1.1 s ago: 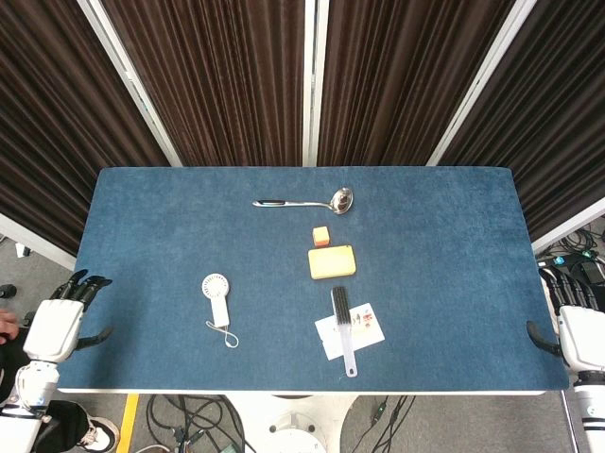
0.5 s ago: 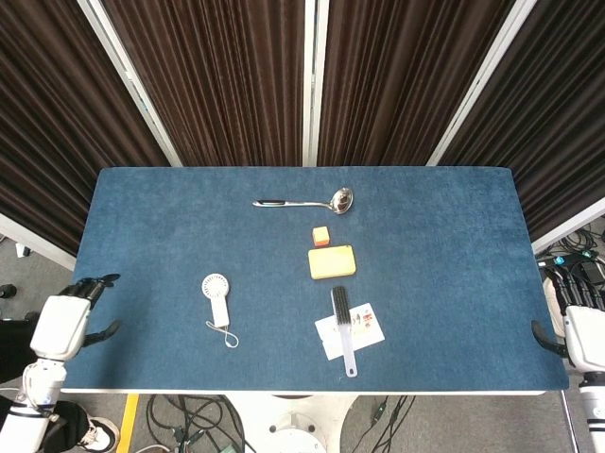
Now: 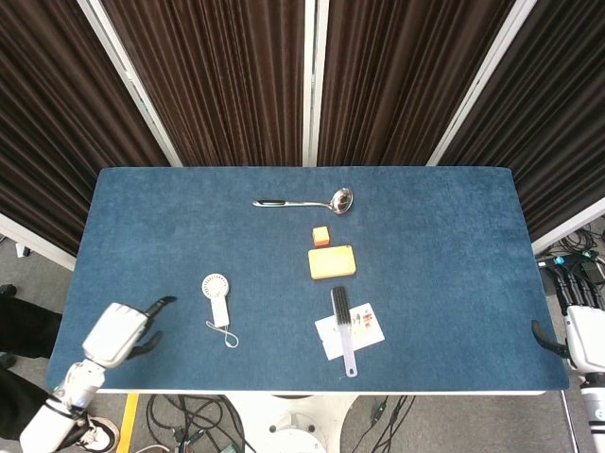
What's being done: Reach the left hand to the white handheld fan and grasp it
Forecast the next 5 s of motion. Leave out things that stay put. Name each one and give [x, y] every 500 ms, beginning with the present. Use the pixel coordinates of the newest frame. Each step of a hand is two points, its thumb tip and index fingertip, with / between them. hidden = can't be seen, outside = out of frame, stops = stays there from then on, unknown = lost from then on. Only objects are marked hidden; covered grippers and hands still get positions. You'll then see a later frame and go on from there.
left robot hand: [160, 333]/[175, 299] [188, 339]/[206, 308] [196, 333]/[214, 304] [200, 327]/[217, 300] stops

